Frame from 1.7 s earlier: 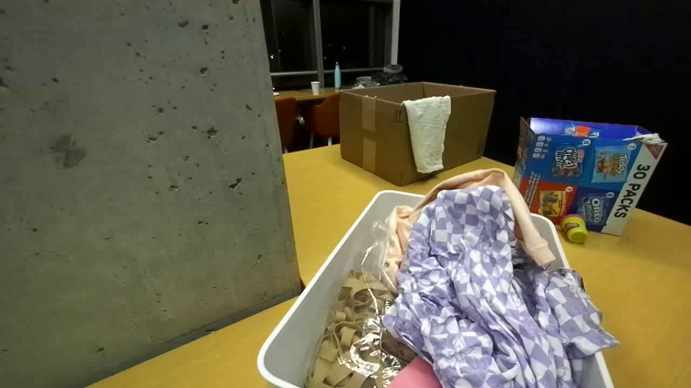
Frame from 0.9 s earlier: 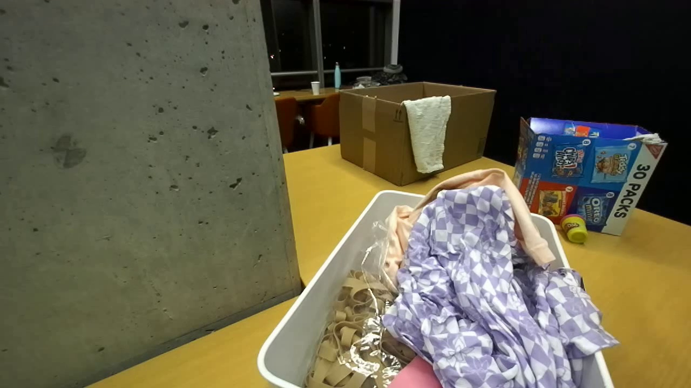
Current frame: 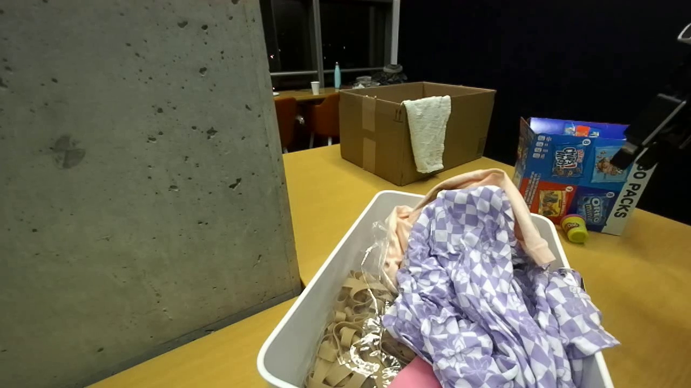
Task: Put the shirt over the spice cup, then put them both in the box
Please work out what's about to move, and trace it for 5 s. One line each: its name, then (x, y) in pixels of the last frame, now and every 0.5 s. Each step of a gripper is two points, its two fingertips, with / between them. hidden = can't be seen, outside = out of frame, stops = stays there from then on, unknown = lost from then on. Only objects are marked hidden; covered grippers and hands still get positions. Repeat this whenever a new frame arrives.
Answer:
small yellow cup with pink lid: (573, 228) (573, 228) (573, 228) (573, 228) (573, 228) (573, 228) (571, 228) (564, 228) (561, 240) (583, 264) (611, 278)
gripper: (641, 167)/(617, 168) (634, 209)/(602, 206) (634, 216)/(598, 210) (604, 221)/(567, 213) (597, 231)/(559, 224) (596, 227)/(558, 221) (589, 232)/(552, 226) (571, 237)/(554, 234) (560, 244)/(543, 242) (594, 273)/(575, 272) (627, 291)/(604, 289)

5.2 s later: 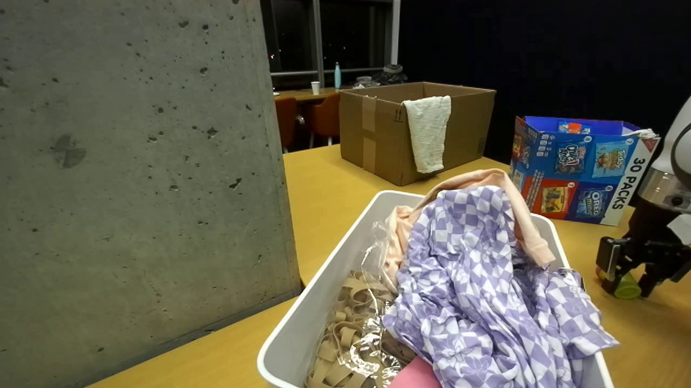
peach shirt with lettering: (464, 224) (464, 224) (464, 224) (464, 224) (464, 224) (464, 224) (464, 224) (464, 224) (465, 225) (466, 222) (495, 209)
gripper: (639, 294)/(608, 291) (686, 298)/(632, 293) outside/(670, 281) outside/(681, 197) (640, 94)/(616, 110) (548, 109)/(534, 124) (501, 153)/(491, 172) (488, 168)/(481, 180) (481, 178)/(481, 179) (482, 175)/(481, 175) (550, 149)/(550, 149)

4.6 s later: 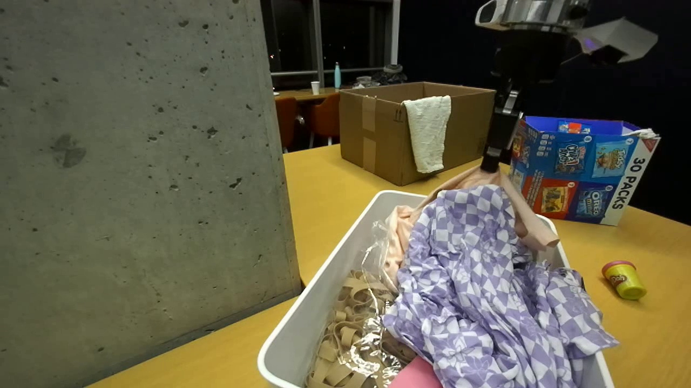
peach shirt with lettering: (466, 221) (502, 206) (539, 192) (573, 178) (588, 186) (594, 195) (599, 204) (622, 255) (630, 280) stops
gripper: (487, 170)/(487, 170) (573, 145)/(573, 145) (688, 112)/(688, 112) outside outside outside outside outside outside outside outside

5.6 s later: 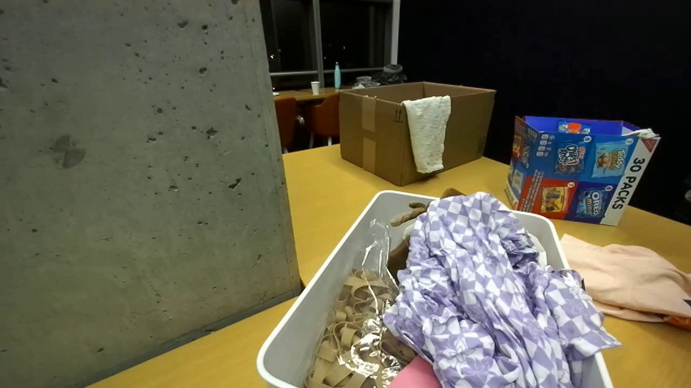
gripper: outside/(683, 219) outside/(656, 256) outside/(644, 260) (651, 284)/(606, 270) (639, 292)/(600, 280) (669, 300)/(617, 285) (677, 300)/(626, 288) (658, 300)/(638, 295) (665, 265)/(658, 264) (670, 249)/(646, 246) (676, 259)/(626, 253)

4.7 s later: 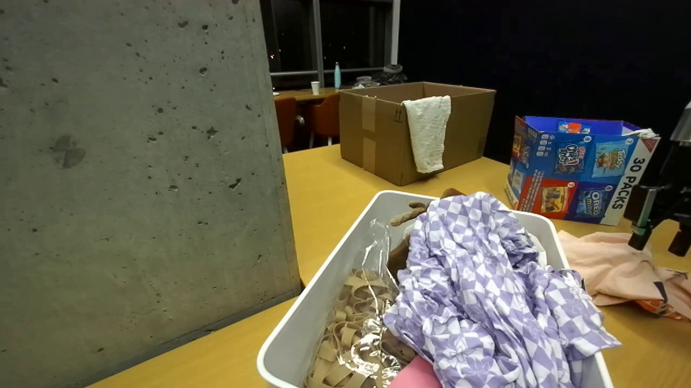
peach shirt with lettering: (622, 271) (622, 271) (624, 278) (627, 283) (627, 280) (620, 235) (636, 148) (615, 80) (579, 111) hidden hidden
gripper: (674, 254)/(637, 249) (667, 265)/(617, 259) (643, 278)/(597, 274) (623, 287)/(590, 284) (614, 283)/(590, 281) (636, 225)/(612, 224) (674, 113)/(648, 115) (641, 37)/(619, 41) (586, 98)/(570, 102) (575, 114)/(551, 121) (599, 107)/(568, 115)

